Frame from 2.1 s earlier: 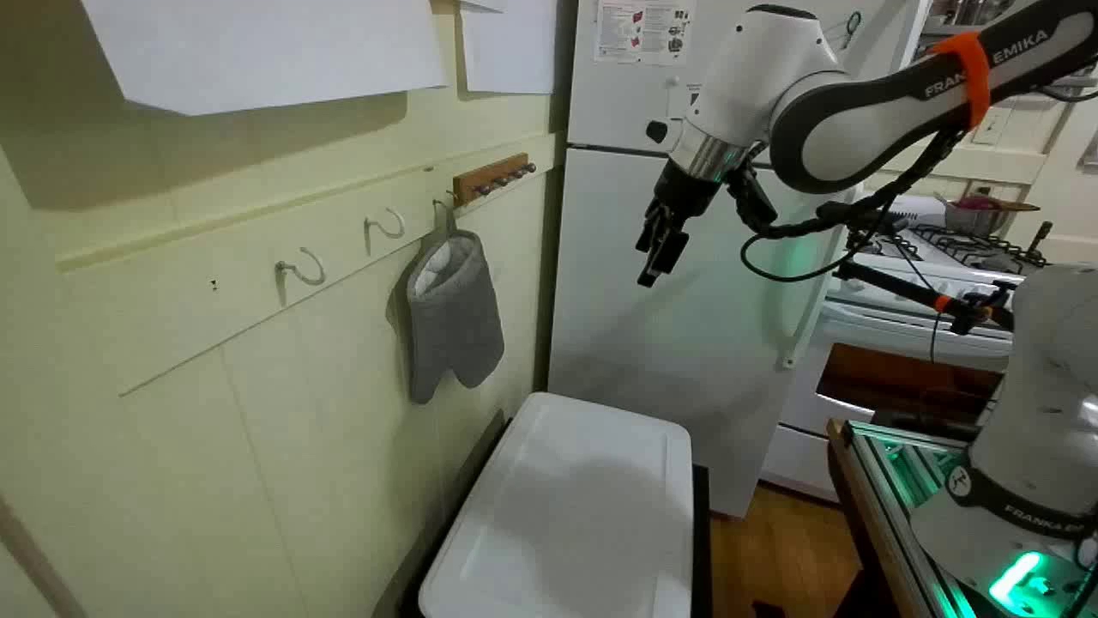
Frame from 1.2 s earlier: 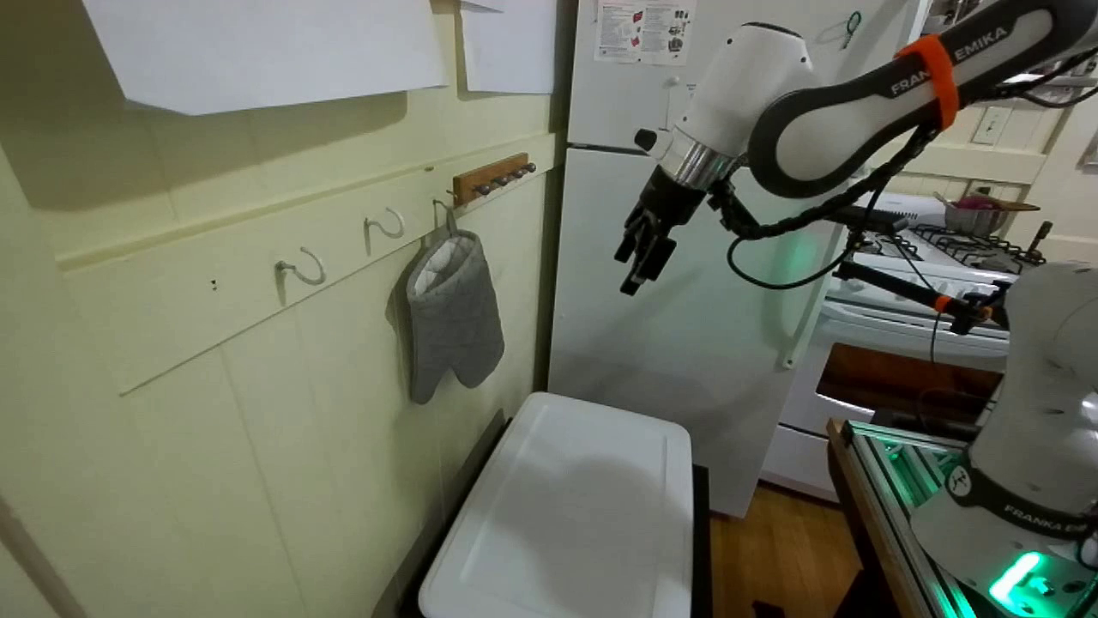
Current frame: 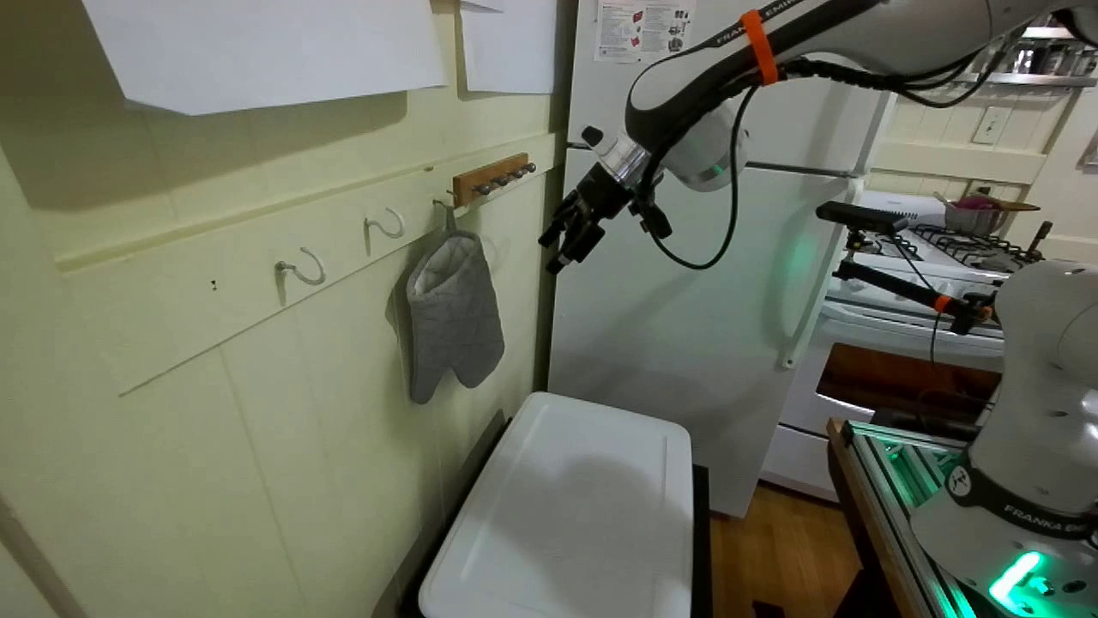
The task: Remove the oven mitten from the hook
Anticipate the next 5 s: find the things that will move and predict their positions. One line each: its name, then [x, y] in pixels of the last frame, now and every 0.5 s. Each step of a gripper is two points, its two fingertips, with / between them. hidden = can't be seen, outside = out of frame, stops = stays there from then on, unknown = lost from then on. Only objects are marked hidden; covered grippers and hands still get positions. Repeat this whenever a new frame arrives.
grey oven mitten: [455, 314] [455, 314] [455, 314] [455, 314] [452, 316] [444, 322] [446, 308] [456, 280] [491, 280] [511, 262] [534, 252]
gripper: [543, 247]/[551, 272] [534, 246]/[540, 272] [515, 265]/[523, 294] [501, 267]/[511, 297] [490, 289]/[501, 315] [484, 309]/[488, 318] [483, 294]/[485, 297] [490, 264]/[491, 267] [521, 258]/[522, 261] [535, 234]/[535, 237] [551, 224]/[550, 226]

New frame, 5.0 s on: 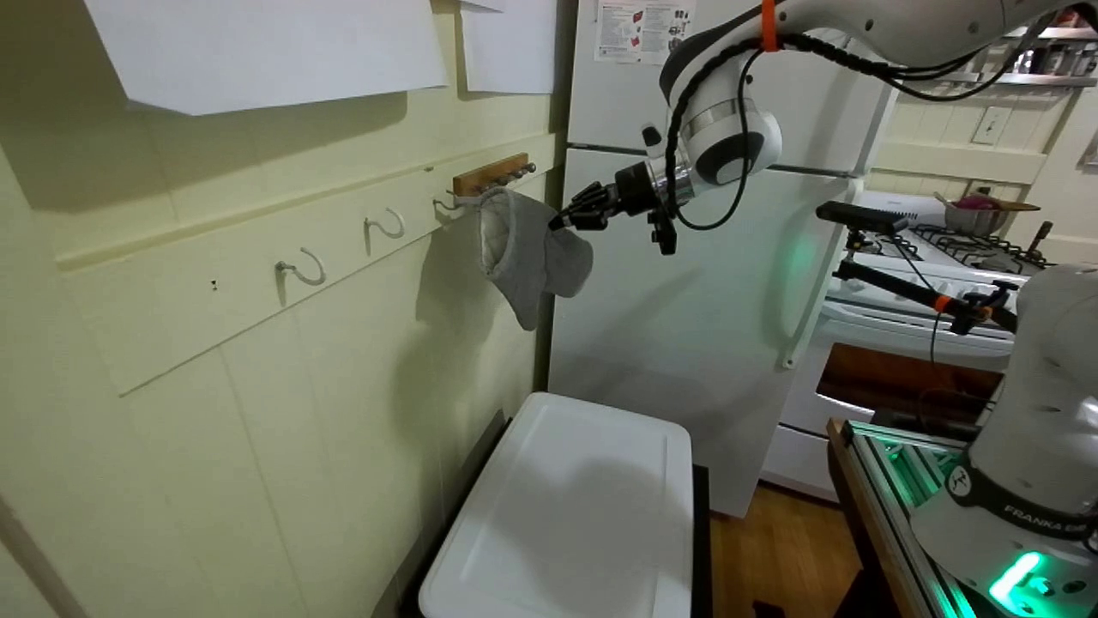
grey oven mitten: [534, 252] [528, 254] [522, 257] [513, 261] [512, 256] [520, 237] [521, 247] [514, 276] [510, 296] stops
gripper: [551, 224]/[550, 226] [550, 219]/[549, 222] [542, 230]/[541, 233] [533, 237]/[532, 239] [534, 230]/[532, 232] [539, 210]/[537, 212] [544, 222]/[543, 225] [548, 252]/[547, 255] [547, 286]/[548, 289] [550, 281]/[550, 282] [546, 292]/[546, 293]

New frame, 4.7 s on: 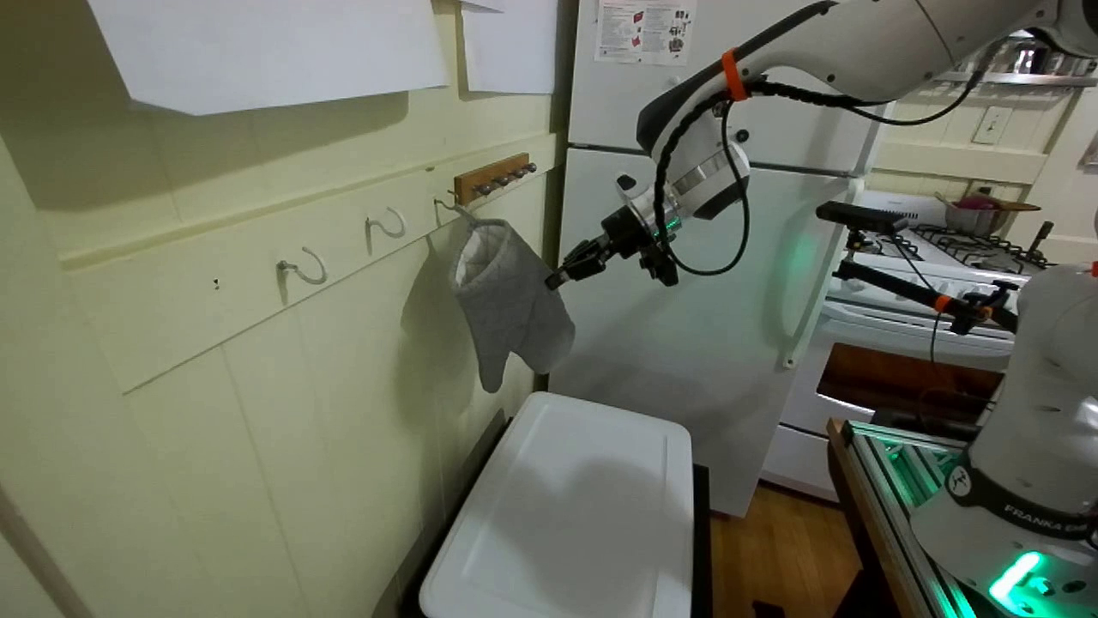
grey oven mitten: [510, 302] [503, 298] [492, 290] [481, 275] [501, 278] [521, 281] [520, 285] [513, 290] [512, 291] [512, 293] [501, 294]
gripper: [549, 286]/[549, 287] [544, 292]/[544, 293] [532, 276]/[533, 277] [517, 256]/[518, 258] [532, 226]/[533, 228] [559, 249]/[561, 252] [562, 262]/[565, 265] [555, 270]/[558, 274] [555, 270]/[558, 273] [557, 276]/[560, 279] [554, 284]/[556, 286]

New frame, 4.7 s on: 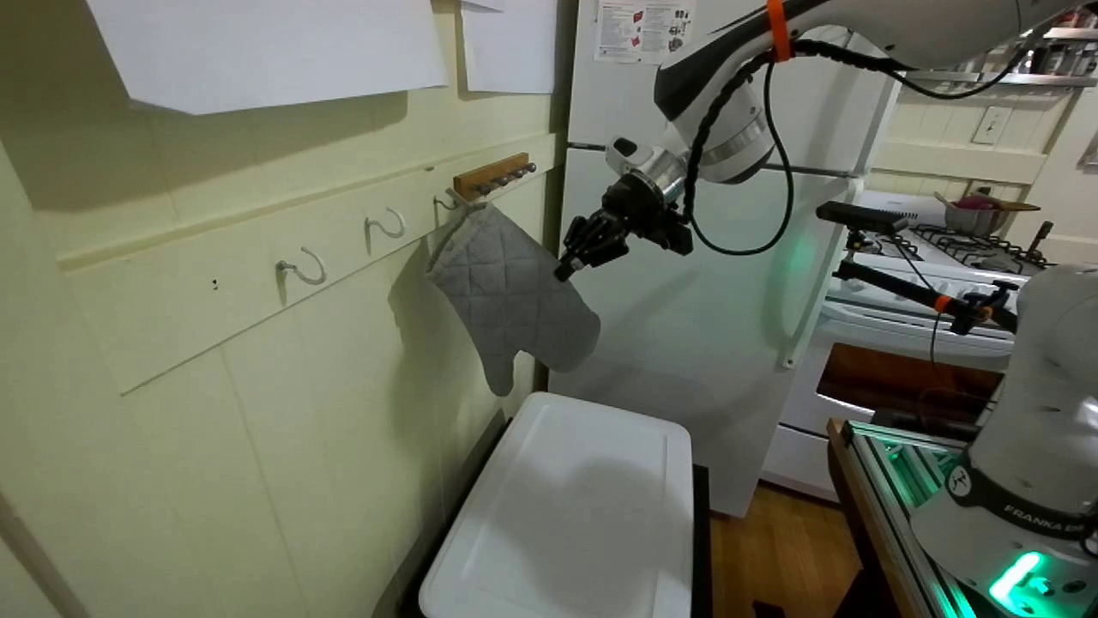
grey oven mitten: [511, 294] [492, 294] [473, 294] [458, 294] [455, 299] [452, 303] [452, 304] [454, 304] [452, 305] [437, 311] [430, 309]
gripper: [557, 278]/[560, 280] [547, 286]/[550, 288] [546, 287]/[551, 293] [542, 292]/[548, 310] [544, 280]/[546, 302] [537, 280]/[542, 308] [530, 271]/[539, 301] [511, 258]/[525, 289] [485, 259]/[502, 292] [462, 276]/[473, 297] [464, 272]/[467, 276]

